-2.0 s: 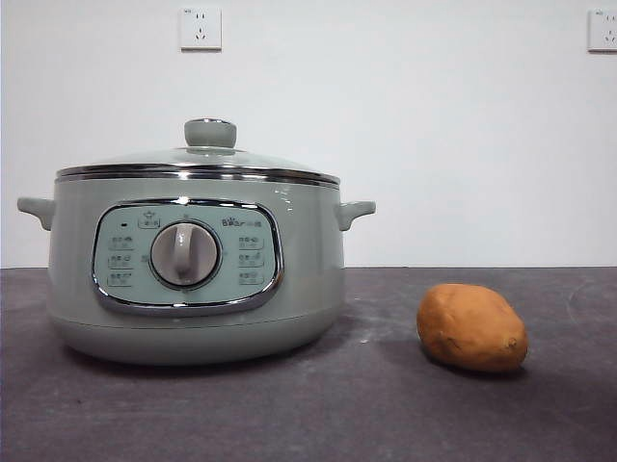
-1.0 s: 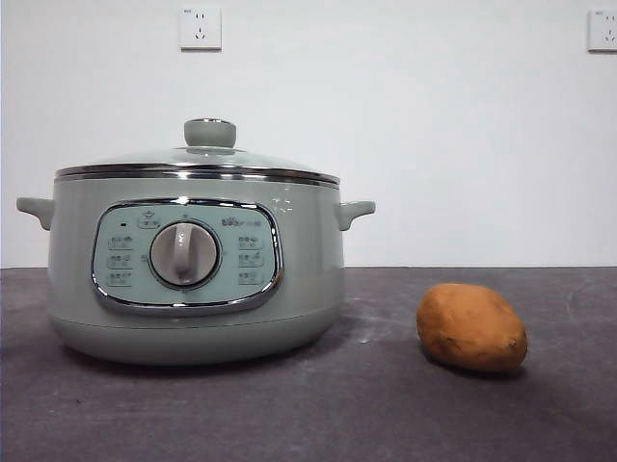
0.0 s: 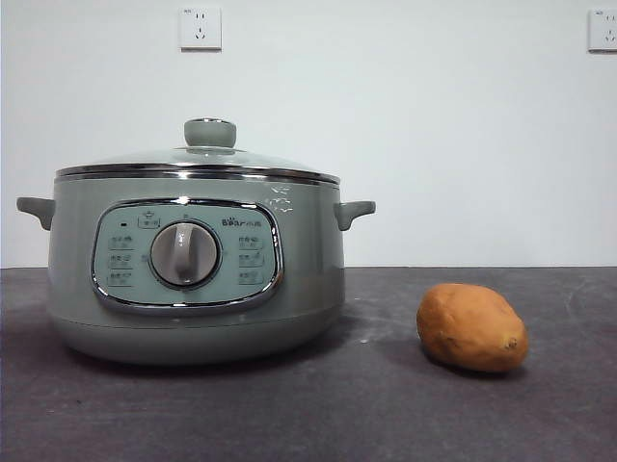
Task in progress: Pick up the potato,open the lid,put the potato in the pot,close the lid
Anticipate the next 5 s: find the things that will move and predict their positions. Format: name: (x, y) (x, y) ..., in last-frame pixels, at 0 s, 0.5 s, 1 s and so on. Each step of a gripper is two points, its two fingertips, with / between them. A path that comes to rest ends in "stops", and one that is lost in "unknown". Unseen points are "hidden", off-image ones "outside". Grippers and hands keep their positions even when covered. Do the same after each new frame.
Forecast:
orange-brown potato: (472, 327) (472, 327) (472, 327) (472, 327) (486, 319) (536, 209) (550, 182) (550, 182) (515, 166) (357, 114) hidden
glass pot lid with knob: (199, 158) (199, 158) (199, 158) (199, 158) (199, 158) (199, 158) (199, 158) (199, 158) (168, 59) hidden hidden
left gripper: outside outside outside outside outside (96, 52)/(158, 16) (174, 119)/(237, 92) (184, 134)/(234, 120) outside outside outside
right gripper: outside (493, 52)/(588, 104) (431, 178)/(533, 202) (408, 308)/(514, 314) (435, 309)/(514, 297) (477, 199)/(569, 185) (493, 171)/(587, 156) (493, 171)/(587, 156) (463, 153)/(553, 144) (322, 94)/(394, 104) (201, 167)/(265, 173)

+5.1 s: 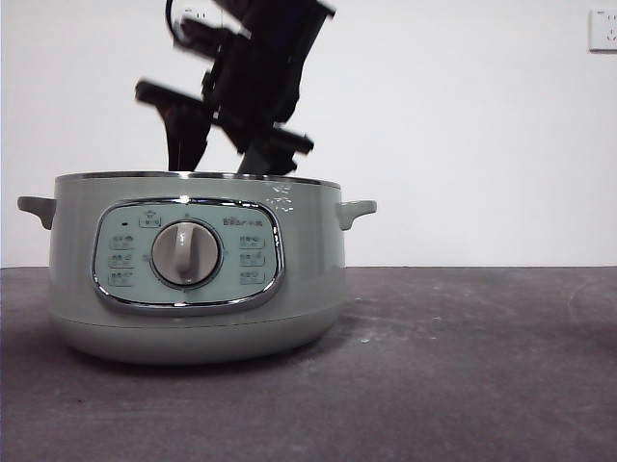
glass pot lid with knob: hidden hidden (89, 16) (160, 85) (195, 137) (198, 155) stops
left gripper: outside outside outside (149, 43)/(199, 46) (186, 107)/(232, 103) (189, 137)/(234, 130) (186, 145)/(244, 130) (129, 18)/(193, 0) outside outside (48, 16)/(108, 0)
right gripper: (179, 191)/(243, 193) (195, 169)/(263, 180) (210, 89)/(282, 113) outside outside outside outside outside outside outside outside

